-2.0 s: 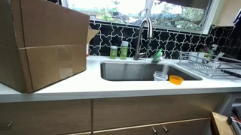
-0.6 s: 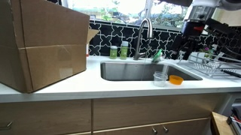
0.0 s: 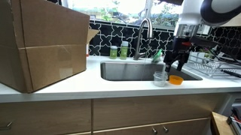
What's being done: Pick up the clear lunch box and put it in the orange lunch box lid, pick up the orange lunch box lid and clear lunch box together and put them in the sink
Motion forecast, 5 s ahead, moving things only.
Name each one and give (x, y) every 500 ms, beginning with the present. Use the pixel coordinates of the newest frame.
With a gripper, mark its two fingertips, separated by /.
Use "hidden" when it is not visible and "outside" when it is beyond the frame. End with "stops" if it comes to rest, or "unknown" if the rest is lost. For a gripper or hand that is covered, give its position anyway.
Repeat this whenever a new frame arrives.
clear plastic lunch box: (160, 79) (160, 79) (160, 79) (161, 79) (169, 72) (181, 68) (182, 70) (180, 74) (179, 77) stops
gripper: (178, 71)/(167, 72) (172, 74)/(161, 74) (169, 78)/(162, 78) (166, 78)/(165, 78) (173, 70)/(172, 70) (186, 67)/(184, 67) (187, 70)/(185, 70) (185, 72)/(183, 72) (184, 75)/(183, 75) (185, 77)/(180, 77) (188, 76)/(178, 77)

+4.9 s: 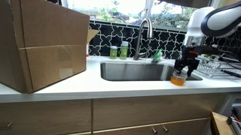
clear plastic lunch box: (179, 78) (179, 78) (178, 77) (179, 72) (183, 63) (178, 67) (165, 76) hidden hidden hidden hidden
orange lunch box lid: (177, 81) (177, 81) (177, 80) (177, 75) (180, 66) (177, 70) (165, 79) hidden hidden hidden hidden
gripper: (188, 76)/(178, 77) (187, 80)/(178, 80) (184, 82)/(181, 83) (183, 76)/(182, 76) (186, 67)/(185, 67) (184, 71)/(182, 71) (170, 82)/(169, 82) (163, 87)/(162, 87) (161, 90)/(160, 90) (159, 93)/(158, 92) (161, 91)/(154, 89)

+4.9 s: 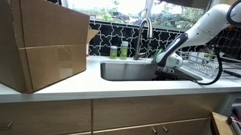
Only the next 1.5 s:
gripper: (160, 92)/(155, 91) (166, 88)/(155, 84) (171, 80)/(161, 77) (178, 73)/(167, 72)

